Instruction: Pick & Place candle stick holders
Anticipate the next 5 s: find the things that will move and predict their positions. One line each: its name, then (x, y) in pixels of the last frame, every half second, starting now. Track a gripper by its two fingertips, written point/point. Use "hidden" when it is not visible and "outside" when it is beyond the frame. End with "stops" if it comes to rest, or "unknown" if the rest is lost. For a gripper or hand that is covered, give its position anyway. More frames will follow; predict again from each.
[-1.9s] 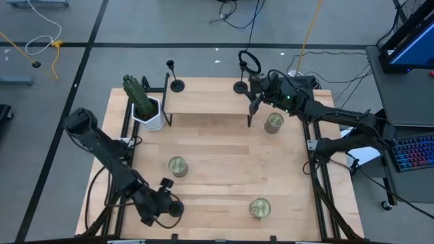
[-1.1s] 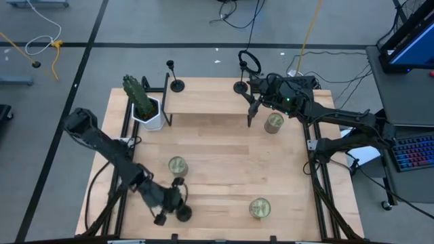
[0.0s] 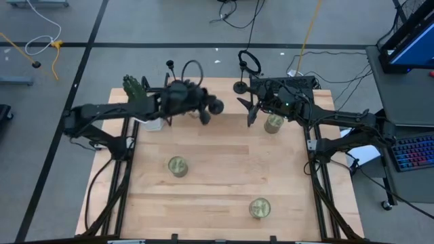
black candlestick holder: (213, 100) (212, 92) (210, 85) (210, 80) stops
robot's left gripper: (215, 96)/(215, 97) (214, 78)/(214, 78) (211, 75)/(211, 75) (211, 75)/(211, 76) (209, 77)/(214, 81) (202, 81)/(207, 86) (187, 91)/(191, 99) (179, 129)/(179, 137) (179, 150)/(179, 159) (180, 176)/(178, 186) (178, 176)/(177, 185)

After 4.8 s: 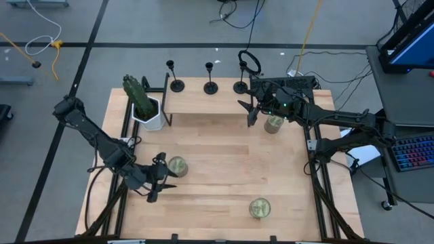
green glass jar candle: (178, 167) (178, 167) (178, 166) (180, 165) (187, 133) (182, 107) (177, 98) stops
robot's left gripper: (179, 178)/(177, 187) (178, 169)/(178, 177) (178, 168)/(178, 176) (180, 171)/(180, 171) (192, 144)/(192, 144) (184, 103)/(184, 103) (182, 98)/(182, 99) (183, 98)/(184, 99) (181, 95)/(184, 98) (180, 87)/(183, 90) (182, 86)/(185, 89)
robot's right gripper: (238, 99)/(243, 91) (238, 99)/(243, 91) (238, 99)/(243, 90) (238, 99)/(243, 90) (238, 99)/(243, 90) (238, 99)/(243, 91) (238, 100)/(243, 91) (239, 102)/(244, 93) (243, 107)/(248, 98) (268, 116)/(274, 108) (272, 127)/(277, 120)

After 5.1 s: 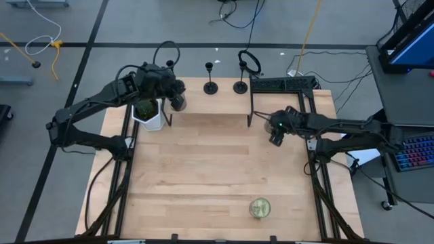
green glass jar candle: (274, 123) (274, 123) (272, 130) (258, 134) (236, 120) (218, 108) (219, 99) stops
robot's left gripper: (182, 85)/(185, 88) (183, 83)/(186, 86) (183, 84)/(186, 87) (185, 91)/(187, 94) (190, 99)/(192, 103) (191, 102)/(193, 106) stops
robot's right gripper: (271, 127)/(275, 119) (273, 125)/(274, 123) (270, 131)/(270, 131) (263, 152)/(263, 152) (233, 148)/(233, 148) (216, 108)/(216, 108) (217, 100)/(217, 100) (215, 99)/(216, 98) (215, 101)/(217, 97) (233, 99)/(237, 94) (232, 95)/(235, 90)

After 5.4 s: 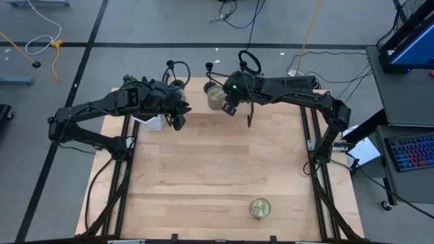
green glass jar candle: (260, 208) (260, 208) (260, 208) (260, 208) (260, 208) (260, 208) (261, 206) (257, 203) (235, 152) (239, 106) (242, 97)
robot's right gripper: (227, 96)/(230, 91) (232, 101)/(234, 96) (241, 139)/(243, 134) (256, 177)/(259, 171) (263, 199)/(264, 193) (265, 199)/(267, 193) (265, 197)/(266, 193) (263, 193)/(263, 193) (237, 145)/(237, 145) (249, 91)/(249, 91) (250, 90)/(250, 90)

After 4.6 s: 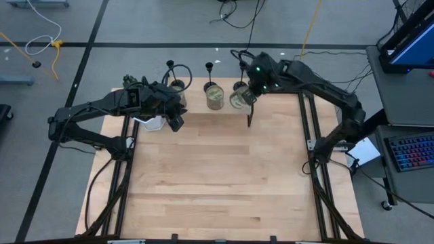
robot's left gripper: (184, 106)/(187, 110) (188, 103)/(190, 107) (188, 103)/(190, 107) (188, 103)/(190, 107) (188, 103)/(190, 107) (179, 103)/(181, 107) (157, 109)/(158, 113) (163, 127)/(163, 132) (168, 132)/(167, 137) stops
robot's right gripper: (250, 89)/(250, 89) (249, 89)/(249, 89) (246, 88)/(246, 87) (244, 86)/(244, 86) (242, 86)/(245, 83) (252, 98)/(255, 94) (262, 129)/(263, 123) (272, 138)/(271, 133) (276, 142)/(276, 137) (276, 143)/(275, 137) (272, 138)/(273, 134)

